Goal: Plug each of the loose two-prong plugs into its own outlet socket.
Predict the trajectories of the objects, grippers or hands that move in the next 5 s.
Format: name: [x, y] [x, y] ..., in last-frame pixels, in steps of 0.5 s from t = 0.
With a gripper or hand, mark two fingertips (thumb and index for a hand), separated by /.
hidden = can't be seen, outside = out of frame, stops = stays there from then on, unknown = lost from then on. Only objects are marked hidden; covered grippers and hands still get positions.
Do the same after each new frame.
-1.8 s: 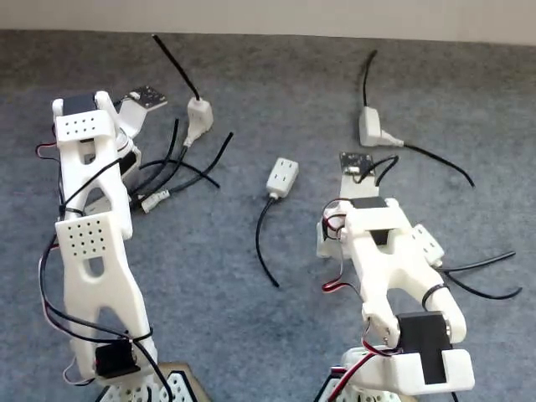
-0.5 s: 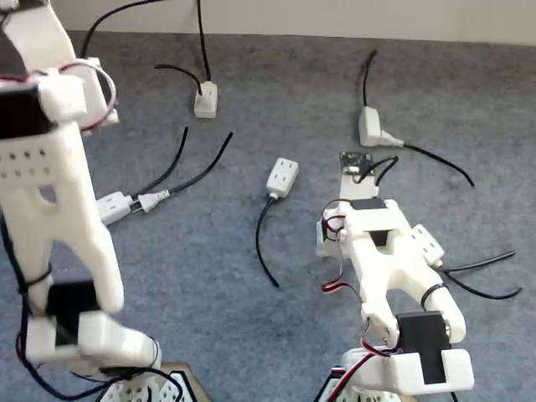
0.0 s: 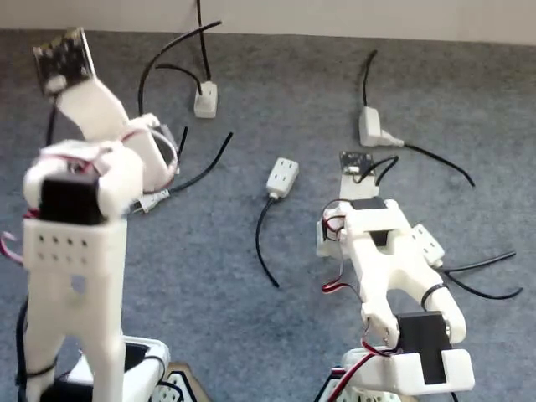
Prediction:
white two-prong plug with black cord: [151, 134] [161, 162] [177, 166] [194, 170] [209, 177] [224, 185] [239, 194] [244, 198] [247, 203] [252, 202] [253, 204]
left gripper: [162, 127]/[152, 138] [165, 152]/[159, 164] [181, 156]/[177, 169] [198, 161]/[194, 173] [213, 168]/[210, 180] [228, 175]/[225, 188] [243, 183]/[240, 195] [248, 188]/[245, 201] [251, 193]/[249, 205] [257, 191]/[257, 202] [260, 193]/[259, 204]
right gripper: [350, 240]/[360, 240] [350, 240]/[360, 240] [351, 234]/[361, 234] [352, 227]/[362, 227] [336, 227]/[346, 226] [315, 229]/[325, 226] [295, 230]/[305, 225] [290, 228]/[300, 223] [290, 226]/[300, 220] [309, 203]/[319, 197] [312, 200]/[322, 195]

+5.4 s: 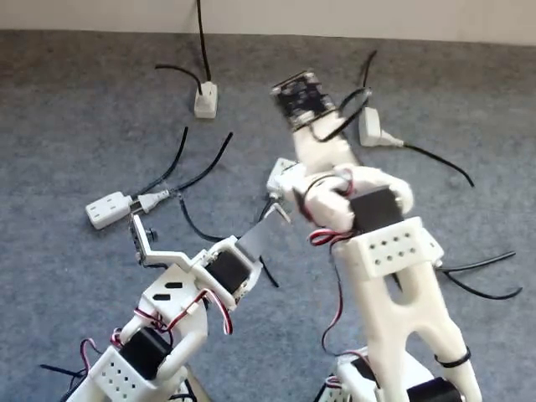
white two-prong plug with black cord: [265, 219] [232, 196] [198, 174] [187, 144] [209, 94] hidden hidden hidden [273, 168] stops
left gripper: [278, 208]/[276, 218] [240, 187]/[237, 197] [202, 167]/[198, 177] [190, 134]/[187, 146] [220, 79]/[214, 90] [241, 107]/[233, 113] [262, 136]/[252, 135] [278, 160]/[267, 155] [279, 167]/[268, 162] stops
right gripper: [325, 194]/[335, 190] [346, 224]/[356, 222] [368, 253]/[378, 254] [364, 260]/[374, 260] [364, 259]/[374, 260] [374, 260]/[384, 262] [383, 261]/[393, 264] [390, 262]/[400, 265] stops

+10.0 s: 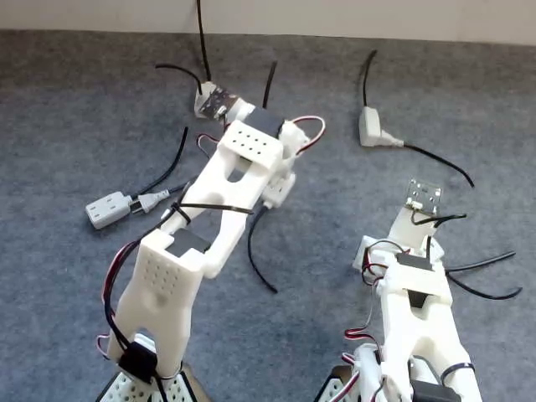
white two-prong plug with black cord: [274, 176] [266, 184] [264, 188] [262, 193] hidden hidden hidden [229, 202] [227, 198] [240, 192] [237, 207]
white outlet socket with black cord: [279, 188] [267, 204] [263, 209] [255, 215] [248, 218] [245, 219] [242, 218] [235, 216] stops
left gripper: [280, 178]/[269, 173] [272, 188]/[261, 182] [270, 192]/[259, 185] [265, 201]/[255, 192] [259, 207]/[251, 197] [254, 209]/[248, 199] [249, 209]/[243, 198] [236, 208]/[231, 197] [229, 204]/[223, 194] [245, 196]/[235, 188] [242, 210]/[233, 202]

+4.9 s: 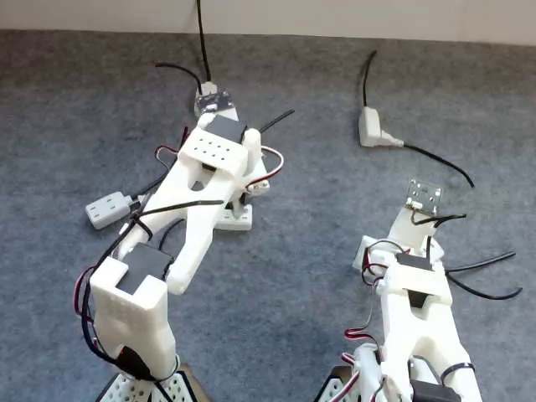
white two-prong plug with black cord: [237, 207] [239, 206] [241, 207] [241, 211] [240, 215] [236, 218] [233, 214] [230, 210] [228, 201] [226, 194] hidden
white outlet socket with black cord: [232, 217] [232, 217] [232, 218] [233, 218] [232, 221] [230, 225] [230, 223] [230, 221] [228, 210] [226, 202] hidden
left gripper: [242, 210]/[233, 202] [244, 210]/[234, 202] [246, 212]/[237, 203] [246, 216]/[238, 207] [245, 219]/[237, 210] [242, 223]/[234, 213] [242, 222]/[229, 210] [241, 221]/[225, 207] [233, 221]/[220, 200] [218, 199]/[211, 174] [199, 144]/[193, 122]

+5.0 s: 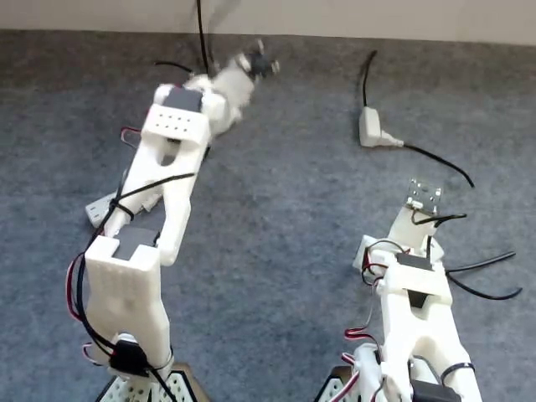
white two-prong plug with black cord: hidden hidden [245, 79] hidden hidden [215, 50] [220, 75] [211, 65] [210, 57] stops
white outlet socket with black cord: hidden hidden [227, 82] [176, 39] [156, 18] [190, 52] [199, 71] [192, 61] stops
left gripper: [199, 144]/[193, 122] [201, 109]/[201, 104] [203, 74]/[209, 86] [149, 29]/[162, 42] [127, 5]/[140, 24] [157, 16]/[162, 46] [146, 13]/[154, 43] [114, 3]/[128, 29] [94, 9]/[102, 29] [61, 55]/[63, 65] [25, 111]/[20, 110]
human hand: outside outside [69, 381]/[30, 339] outside outside [12, 381]/[0, 375] outside outside outside outside outside

